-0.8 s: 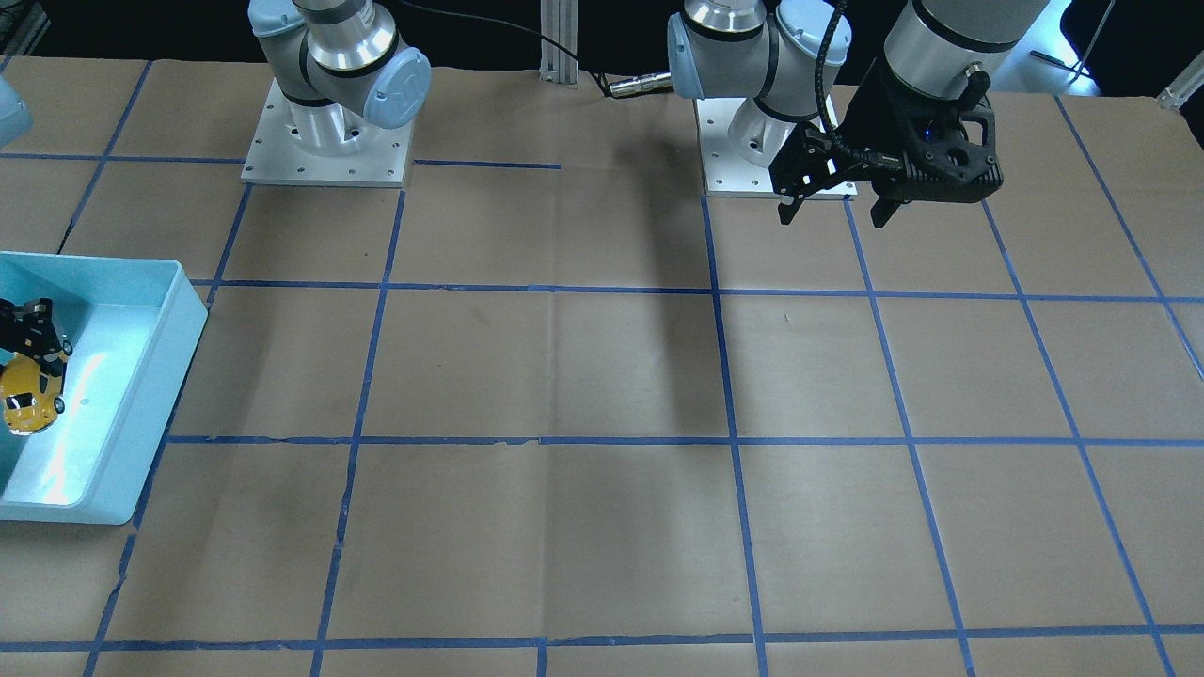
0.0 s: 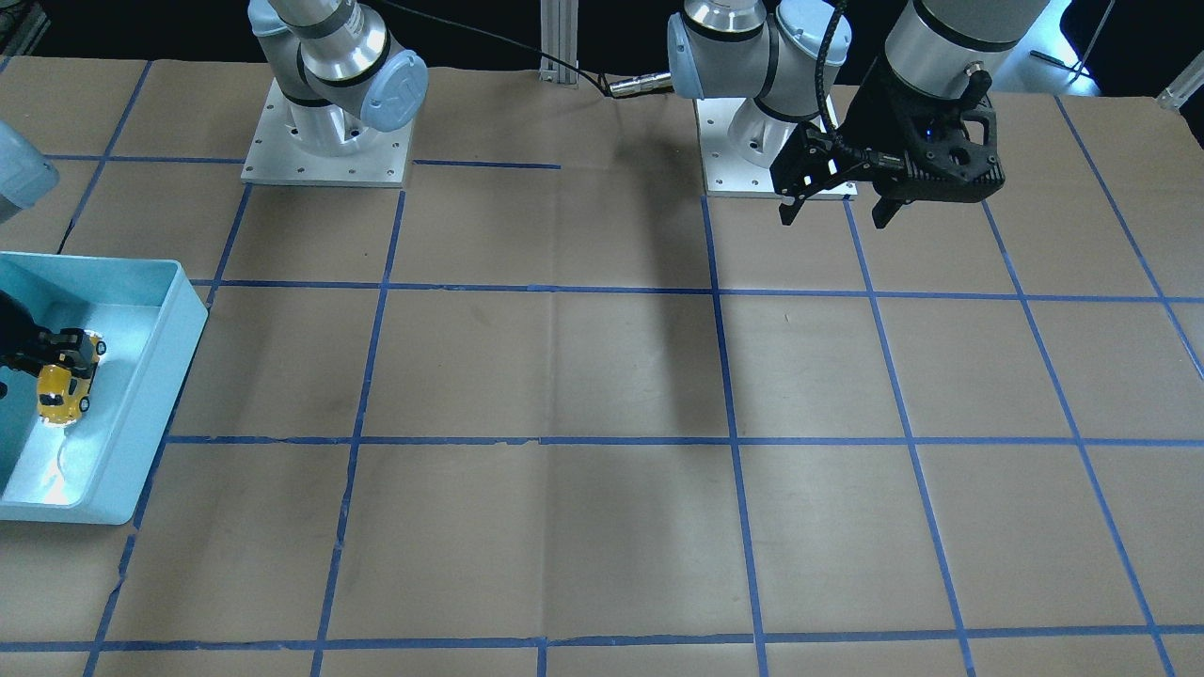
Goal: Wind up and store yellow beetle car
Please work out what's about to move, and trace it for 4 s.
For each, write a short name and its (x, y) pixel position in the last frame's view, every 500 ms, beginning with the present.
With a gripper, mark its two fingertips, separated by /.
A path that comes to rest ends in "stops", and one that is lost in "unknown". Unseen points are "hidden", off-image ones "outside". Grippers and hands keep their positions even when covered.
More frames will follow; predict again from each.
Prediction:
robot's right gripper: (83, 373)/(45, 373) (91, 370)/(34, 370) (50, 327)/outside outside (121, 223)/(5, 248) (327, 226)/(223, 238) (353, 233)/(252, 234) stops

